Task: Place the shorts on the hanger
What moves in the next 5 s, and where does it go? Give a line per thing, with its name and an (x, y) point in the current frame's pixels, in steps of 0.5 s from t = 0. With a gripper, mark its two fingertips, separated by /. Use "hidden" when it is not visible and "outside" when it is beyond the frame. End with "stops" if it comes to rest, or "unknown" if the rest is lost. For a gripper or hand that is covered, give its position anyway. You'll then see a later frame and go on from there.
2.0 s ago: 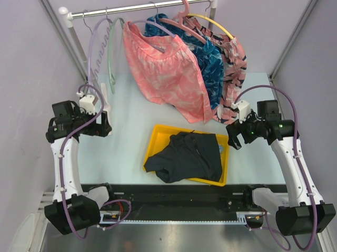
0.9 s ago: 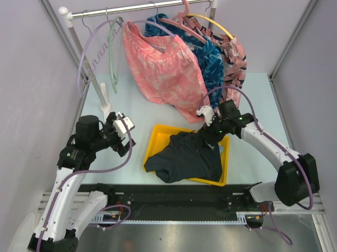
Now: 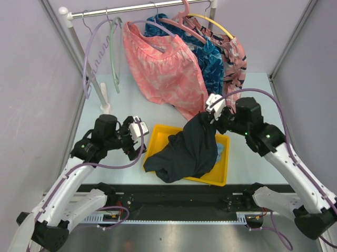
black shorts: (186, 151) (187, 149) (188, 161) (188, 163) (188, 163) (186, 164) (184, 165) (183, 164) (185, 161) stops
light green hanger: (115, 51) (116, 51) (117, 51) (118, 51) (118, 51) (120, 51) (121, 51) stops
robot's left gripper: (138, 132)/(146, 150) (160, 118)/(168, 137) (183, 129)/(186, 148) (198, 126)/(203, 141) (188, 147)/(189, 149) (164, 156)/(164, 156) (169, 143)/(166, 158) (181, 141)/(180, 149) (163, 128)/(163, 128) (155, 140)/(155, 140) (154, 140)/(154, 140)
robot's right gripper: (207, 119)/(207, 119) (209, 114)/(209, 114) (215, 159)/(215, 159) (222, 187)/(222, 187) (224, 187)/(224, 187) (224, 174)/(224, 174) (224, 176)/(224, 176) (225, 177)/(225, 177) (225, 166)/(225, 164) (217, 166)/(221, 149) (196, 145)/(206, 136)

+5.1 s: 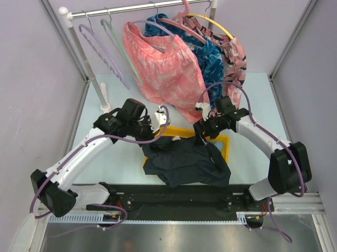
black shorts: (186, 162) (187, 160) (187, 162) (184, 162) (185, 160) (190, 142) (191, 115) (188, 124) (185, 151) (187, 151) (188, 152)
robot's left gripper: (153, 140)/(153, 140) (152, 144)/(152, 144) (147, 146)/(151, 159) (170, 120)/(173, 136) (180, 134)/(180, 146) (179, 112)/(179, 112) (168, 62)/(168, 62) (161, 81)/(161, 81) (152, 147)/(155, 156) (150, 136)/(156, 154) (143, 85)/(158, 103)
robot's right gripper: (195, 144)/(204, 136) (199, 142)/(199, 142) (218, 157)/(218, 157) (222, 170)/(222, 170) (222, 170)/(222, 170) (221, 132)/(221, 132) (225, 79)/(225, 79) (224, 84)/(224, 84) (211, 151)/(211, 151) (212, 170)/(212, 152) (187, 121)/(197, 101)

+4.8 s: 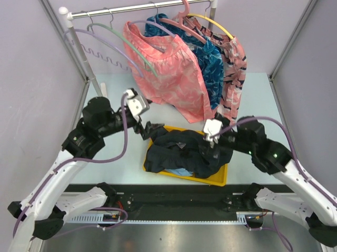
light green hanger: (124, 46) (124, 46) (123, 46) (122, 46) (121, 44) (127, 42) (130, 35) (134, 33) (153, 46) (184, 77) (195, 113)
robot's left gripper: (153, 102)/(164, 123) (115, 70)/(136, 79) (89, 78)/(112, 82) (90, 78)/(112, 82) (92, 77)/(114, 81) (95, 75)/(117, 79) (97, 73)/(118, 77) (98, 71)/(119, 74) (103, 71)/(123, 75) (124, 73)/(141, 83) (143, 96)/(152, 114)
robot's right gripper: (199, 145)/(206, 123) (159, 77)/(169, 63) (147, 68)/(155, 54) (144, 73)/(148, 67) (146, 66)/(147, 65) (150, 56)/(151, 54) (158, 47)/(159, 46) (159, 43)/(160, 42) (174, 53)/(175, 52) (206, 82)/(207, 80) (220, 121)/(221, 119)

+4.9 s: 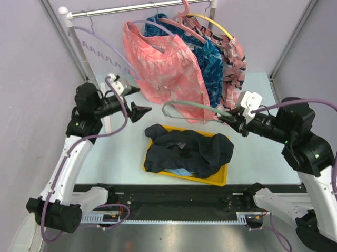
light green hanger: (196, 110) (190, 124) (189, 131) (187, 130) (189, 134) (194, 138) (197, 138) (204, 139) (214, 142) (217, 142) (214, 140)
robot's left gripper: (141, 90)/(151, 107) (151, 117)/(154, 136) (154, 130)/(154, 136) (153, 134)/(153, 134) (148, 128)/(148, 128) (161, 130)/(161, 130) (161, 130)/(161, 130) (151, 116)/(155, 132) (151, 129)/(153, 143) (155, 144)/(155, 156) (157, 145)/(157, 152)
robot's right gripper: (219, 116)/(220, 114) (218, 130)/(219, 127) (214, 133)/(214, 131) (216, 148)/(219, 123) (223, 148)/(229, 125) (191, 138)/(193, 122) (183, 134)/(184, 130) (195, 134)/(195, 134) (209, 140)/(209, 140) (204, 137)/(204, 137) (202, 137)/(202, 137)

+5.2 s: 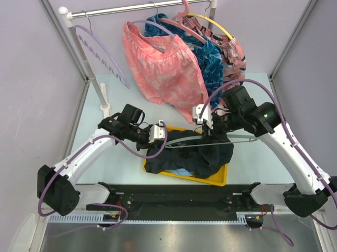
light green hanger: (213, 140) (214, 136) (211, 137) (205, 137) (201, 137) (197, 138) (195, 134) (190, 124) (188, 122) (185, 121) (179, 118)
robot's left gripper: (157, 147)/(157, 148) (158, 144)/(158, 144) (161, 145)/(161, 145) (170, 138)/(170, 138) (152, 117)/(154, 131) (159, 132)/(160, 143) (166, 142)/(166, 144) (164, 137)/(164, 139) (163, 137)/(164, 139) (161, 140)/(162, 141) (156, 136)/(156, 137)
robot's right gripper: (202, 137)/(202, 137) (205, 131)/(205, 131) (205, 135)/(205, 135) (199, 135)/(199, 135) (194, 135)/(194, 134) (189, 134)/(189, 134) (187, 136)/(188, 128) (204, 145)/(208, 130) (196, 158)/(203, 147) (197, 164)/(202, 155) (193, 165)/(200, 153)

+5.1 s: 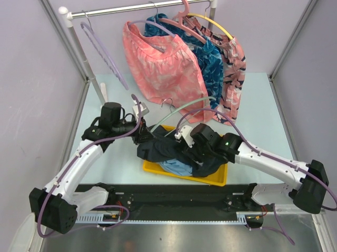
light green hanger: (177, 117) (175, 115) (177, 117) (181, 131) (183, 136) (183, 138) (182, 141) (181, 140) stops
robot's left gripper: (156, 136)/(156, 137) (153, 135)/(153, 137) (151, 136)/(152, 137) (147, 144)/(148, 146) (151, 144)/(151, 146) (153, 146)/(153, 147) (154, 154)/(154, 156) (149, 150)/(149, 152) (153, 146)/(153, 148) (154, 143)/(154, 145) (151, 134)/(152, 136)
robot's right gripper: (194, 159)/(199, 150) (204, 154)/(207, 147) (224, 139)/(224, 139) (232, 135)/(232, 135) (234, 131)/(234, 131) (232, 128)/(232, 128) (217, 130)/(217, 130) (209, 133)/(213, 121) (209, 129)/(216, 111) (185, 134)/(187, 121) (181, 130)/(181, 129)

